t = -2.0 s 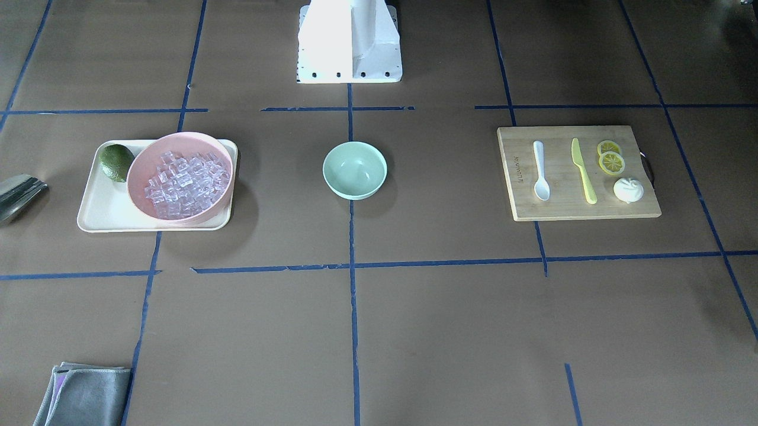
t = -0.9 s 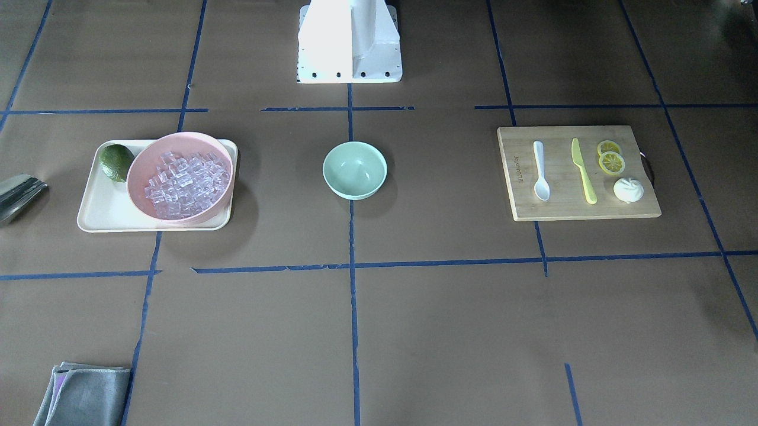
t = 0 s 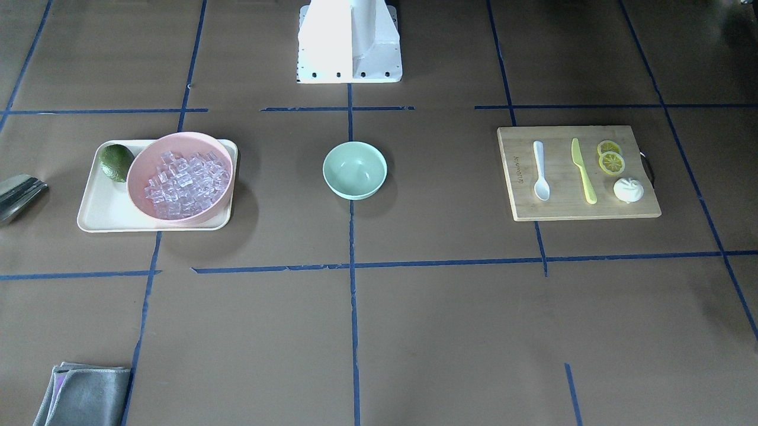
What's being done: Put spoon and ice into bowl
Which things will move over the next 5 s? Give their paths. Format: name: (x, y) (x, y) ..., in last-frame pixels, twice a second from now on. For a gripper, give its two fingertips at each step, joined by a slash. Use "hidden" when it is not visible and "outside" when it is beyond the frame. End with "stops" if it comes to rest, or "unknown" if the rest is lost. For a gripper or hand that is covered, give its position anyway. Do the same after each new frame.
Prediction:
robot's left gripper: outside outside outside/(748, 167) (720, 161)/(674, 157) (646, 150)/(603, 150) (596, 155)/(556, 157) (580, 162)/(540, 164) (564, 169)/(528, 170) (561, 169)/(528, 170) (557, 171)/(531, 171) (545, 170)/(538, 170)

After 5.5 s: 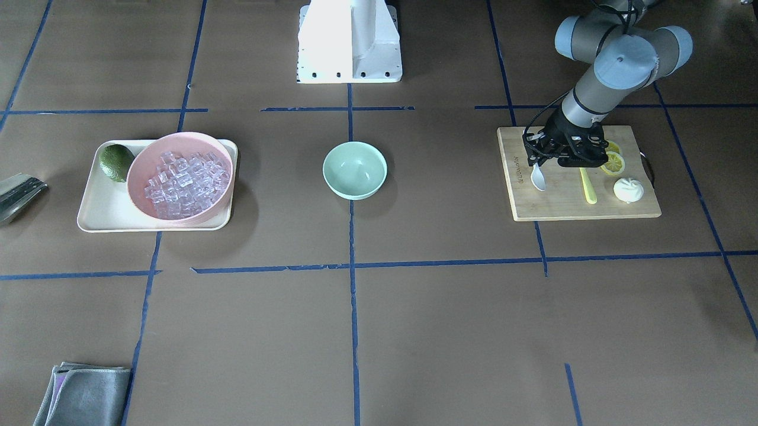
white plastic spoon: (537, 162) (472, 149) (408, 136) (372, 146) (347, 163) stops
robot's left gripper: (538, 161)/(532, 161) (511, 149)/(505, 149) (422, 131)/(415, 132) (359, 148)/(353, 149) (353, 157)/(343, 158) (387, 140)/(346, 143) (458, 115)/(414, 115) (550, 101)/(501, 97) (579, 100)/(529, 96) (585, 101)/(535, 97) (592, 102)/(542, 98)
robot's right gripper: outside (56, 161)/(6, 161) (132, 161)/(83, 160) (174, 156)/(126, 154) (178, 151)/(130, 150) (191, 152)/(143, 150) (207, 155)/(159, 153) (211, 161)/(163, 160) (196, 166)/(148, 169) (192, 176)/(160, 179) (199, 172)/(170, 176)

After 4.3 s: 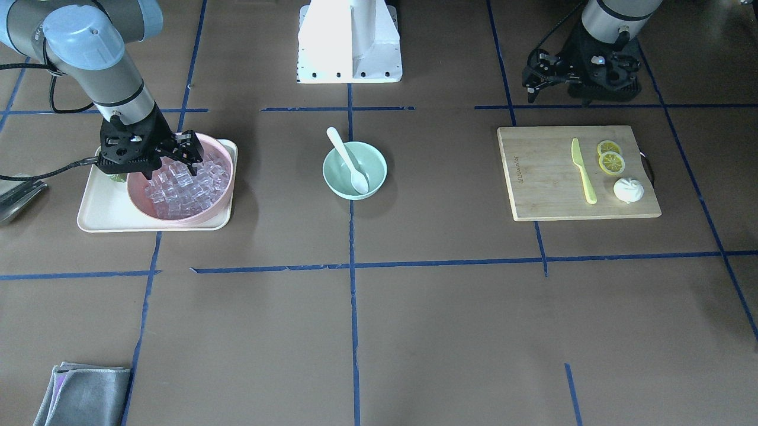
clear ice cube: (182, 180) (182, 180) (182, 180) (182, 180) (182, 180) (180, 181) (181, 170) (213, 158) (279, 156) (329, 164) (347, 174)
robot's left gripper: (582, 101)/(532, 97) (588, 102)/(539, 97) (594, 102)/(544, 98) (595, 102)/(545, 98) (596, 102)/(546, 98) (597, 102)/(547, 98) (597, 101)/(547, 97) (612, 102)/(562, 96) (685, 104)/(631, 97) (718, 101)/(662, 95) (753, 106)/(698, 100)
robot's right gripper: (195, 173)/(151, 177) (195, 174)/(166, 177) (201, 173)/(173, 176) (200, 174)/(172, 177) (198, 176)/(169, 179) (195, 177)/(169, 180) (186, 172)/(174, 173) (213, 146)/(200, 147) (286, 145)/(273, 146) (341, 160)/(329, 162) (365, 160)/(345, 162)

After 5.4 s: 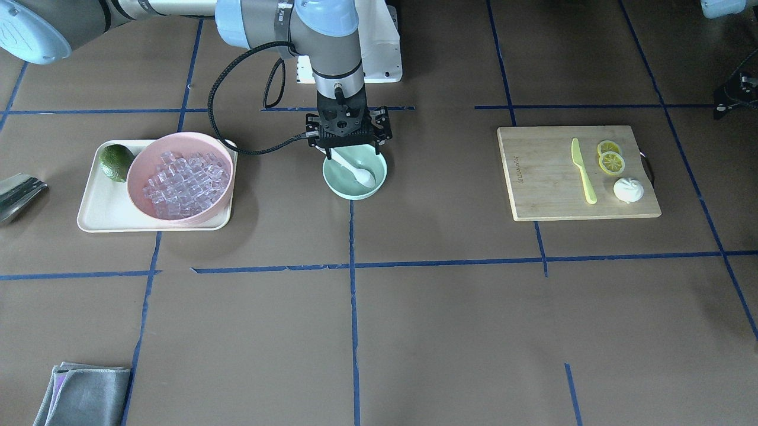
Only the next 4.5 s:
robot's left gripper: outside/(722, 112) outside/(752, 124) outside outside outside outside outside outside stops
robot's right gripper: (375, 152)/(331, 156) (285, 154)/(235, 160) (82, 172)/(19, 185) outside outside outside outside stops

